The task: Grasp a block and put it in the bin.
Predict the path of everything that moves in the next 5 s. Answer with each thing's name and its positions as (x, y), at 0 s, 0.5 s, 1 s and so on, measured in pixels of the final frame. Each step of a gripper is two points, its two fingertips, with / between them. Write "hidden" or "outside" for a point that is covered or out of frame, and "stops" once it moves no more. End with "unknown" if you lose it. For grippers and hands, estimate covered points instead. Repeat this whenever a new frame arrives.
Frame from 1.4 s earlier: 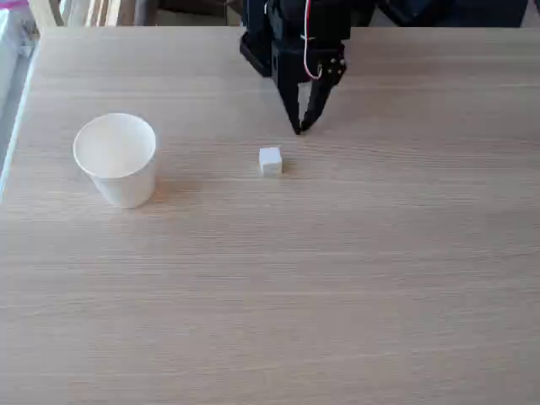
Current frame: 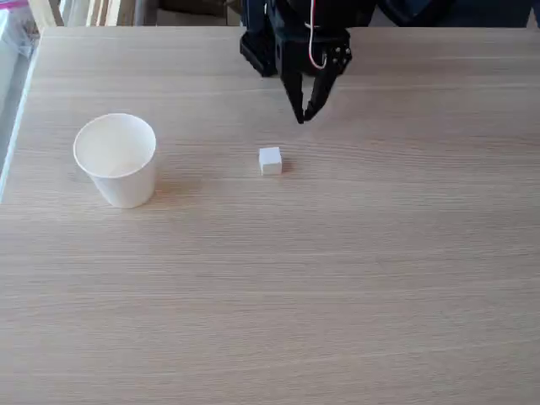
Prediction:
white cube: (270, 161) (270, 161) (270, 161) (270, 161) (270, 161) (270, 161) (270, 161) (270, 161) (266, 162) (246, 163) (167, 149)
gripper: (303, 122)/(303, 122) (284, 117)/(300, 115) (266, 111)/(297, 105) (260, 134)/(293, 128) (253, 144)/(286, 139) (258, 150)/(292, 144) (258, 159)/(292, 153) (258, 168)/(292, 162) (257, 171)/(272, 168) (245, 173)/(258, 172) (152, 153)/(169, 159)

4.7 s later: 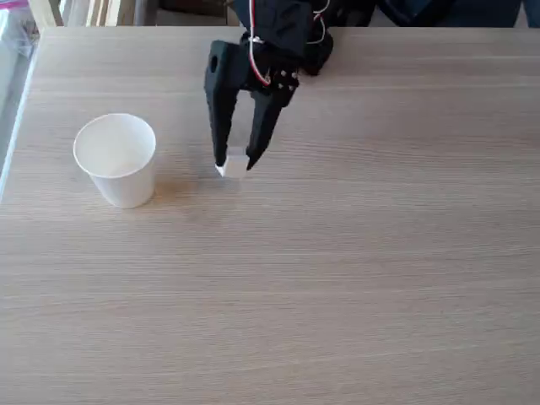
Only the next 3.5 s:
white cube: (234, 163) (122, 139) (95, 138) (92, 146) hidden hidden hidden hidden
gripper: (225, 169)/(239, 171) (111, 143)/(128, 151) (82, 132)/(98, 140) (82, 137)/(112, 152) (117, 139)/(117, 140) (268, 147)/(268, 147) (297, 131)/(297, 131) (302, 132)/(302, 132)

